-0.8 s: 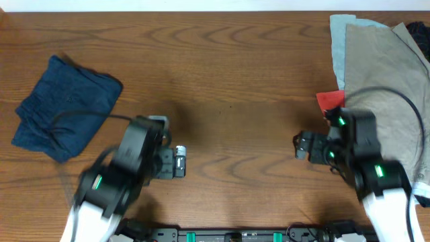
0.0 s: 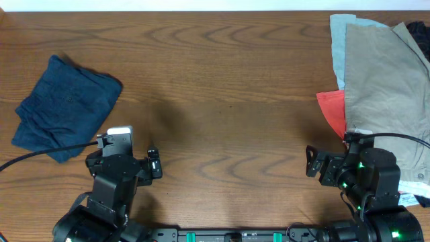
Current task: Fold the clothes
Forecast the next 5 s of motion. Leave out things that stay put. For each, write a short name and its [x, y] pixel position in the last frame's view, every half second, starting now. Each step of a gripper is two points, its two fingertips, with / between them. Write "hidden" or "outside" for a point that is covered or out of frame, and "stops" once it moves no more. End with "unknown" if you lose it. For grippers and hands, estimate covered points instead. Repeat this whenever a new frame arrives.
robot's left gripper: [113, 145]/[153, 143] [113, 145]/[153, 143] [112, 145]/[153, 143] [112, 146]/[153, 143] [113, 146]/[153, 143] [113, 146]/[153, 143] [113, 146]/[153, 143] [111, 146]/[151, 143] [84, 169]/[124, 156] [104, 149]/[139, 141] [115, 135]/[150, 133]
robot's right gripper: [308, 148]/[343, 151] [308, 150]/[343, 154] [310, 148]/[346, 150] [301, 144]/[336, 138] [300, 139]/[336, 131] stops

